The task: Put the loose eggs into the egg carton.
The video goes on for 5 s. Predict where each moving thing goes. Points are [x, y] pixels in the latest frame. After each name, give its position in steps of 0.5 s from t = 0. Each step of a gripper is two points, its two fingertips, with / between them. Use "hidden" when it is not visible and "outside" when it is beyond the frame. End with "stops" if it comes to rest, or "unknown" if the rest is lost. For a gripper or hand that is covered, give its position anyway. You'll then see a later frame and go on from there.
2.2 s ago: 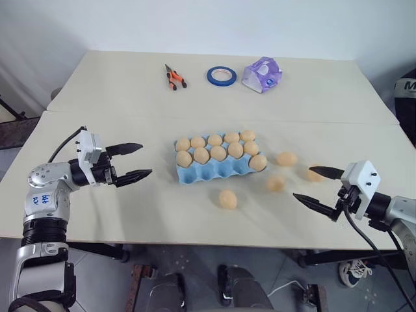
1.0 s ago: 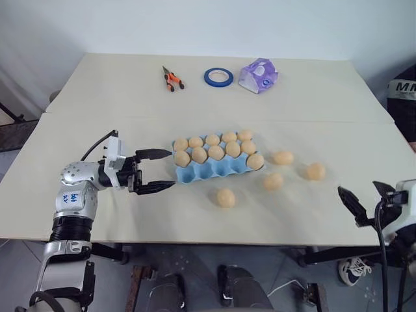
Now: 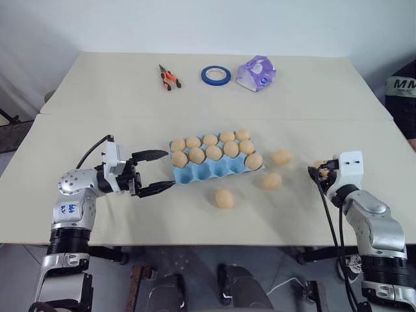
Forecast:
brown egg: [321, 169] [297, 132] [259, 147] [238, 159] [241, 163] stops
brown egg: [272, 181] [272, 181] [272, 181] [272, 182] [274, 182] [276, 182] [277, 181] [277, 181] [260, 167] [230, 153] [224, 164]
left gripper: [168, 153]/[176, 181] [169, 149]/[177, 178] [166, 151]/[175, 179] [164, 151]/[174, 178] [164, 147]/[175, 174] stops
right gripper: [308, 167]/[324, 162] [284, 133]/[304, 131] [247, 149]/[265, 142] [226, 159]/[245, 145] [255, 170]/[277, 149] [302, 189]/[323, 167] [295, 193]/[316, 173] [266, 185]/[286, 173] [249, 169]/[267, 160] [220, 156]/[238, 145] [215, 163]/[234, 147]

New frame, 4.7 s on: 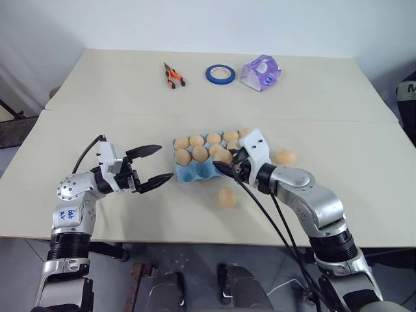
brown egg: hidden [242, 163] [241, 163] [241, 163] [237, 163] [238, 162] [237, 162] [237, 162] [237, 162] [236, 162] [232, 162]
brown egg: [223, 158] [224, 168] [224, 168] [224, 168] [219, 167] [219, 167] [219, 167] [218, 166] [218, 166] [218, 166] [214, 166]
brown egg: [285, 157] [289, 157] [286, 157] [286, 157] [282, 156] [289, 149] [284, 140] [279, 128] [280, 124] [277, 128] [266, 135]
left gripper: [162, 147]/[174, 174] [164, 144]/[176, 172] [161, 143]/[173, 170] [160, 151]/[167, 180] [147, 159]/[156, 186] [142, 160]/[152, 186] [143, 158]/[154, 185] [142, 157]/[154, 184] stops
right gripper: [213, 161]/[229, 150] [217, 164]/[237, 144] [291, 190]/[309, 169] [320, 202]/[341, 185] [306, 169]/[331, 158] [280, 155]/[303, 150] [281, 151]/[290, 149] [283, 143]/[291, 139] [279, 133]/[300, 124] [273, 125]/[296, 116] [262, 122]/[282, 110]

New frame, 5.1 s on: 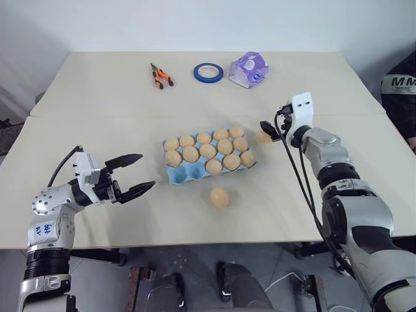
brown egg: [264, 136] [262, 138] [264, 133] [263, 132] [263, 110] [230, 128] [191, 159] [196, 169] [202, 170] stops
left gripper: [143, 155]/[156, 181] [142, 158]/[155, 184] [144, 155]/[158, 181] [143, 153]/[157, 179] [144, 152]/[158, 178] [143, 158]/[155, 185] [142, 165]/[152, 192] [142, 166]/[153, 192] [144, 158]/[155, 185] [140, 160]/[152, 186] [140, 158]/[151, 185]
right gripper: [260, 122]/[280, 109] [252, 124]/[272, 111] [249, 136]/[268, 124] [250, 136]/[265, 125] [254, 113]/[269, 105] [221, 134]/[238, 125] [183, 168]/[200, 156] [183, 178]/[204, 158] [241, 201]/[251, 170] [274, 223]/[278, 189] [220, 209]/[233, 182]

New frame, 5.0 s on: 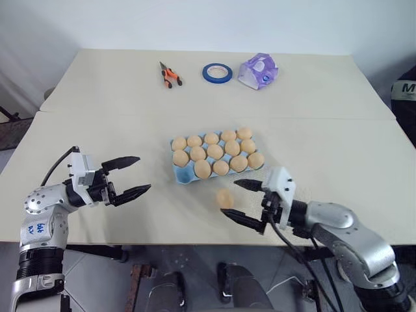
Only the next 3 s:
brown egg: [239, 164] [239, 164] [237, 162] [238, 164] [236, 163] [231, 168] [229, 171]
brown egg: [220, 168] [220, 168] [218, 167] hidden hidden [213, 174] [213, 175]
brown egg: [202, 170] [202, 170] [200, 169] [202, 170] hidden [196, 176] [196, 176]
brown egg: [225, 198] [225, 198] [226, 174] [190, 163] [182, 172] [180, 179] [179, 182]
left gripper: [140, 158]/[151, 185] [140, 162]/[151, 188] [141, 161]/[152, 188] [141, 160]/[152, 187] [135, 160]/[148, 186] [132, 156]/[147, 179] [131, 155]/[148, 177]
right gripper: [220, 209]/[233, 182] [215, 204]/[228, 184] [214, 179]/[230, 165] [180, 168]/[195, 153] [177, 175]/[191, 154] [206, 177]/[219, 152] [231, 191]/[243, 164]

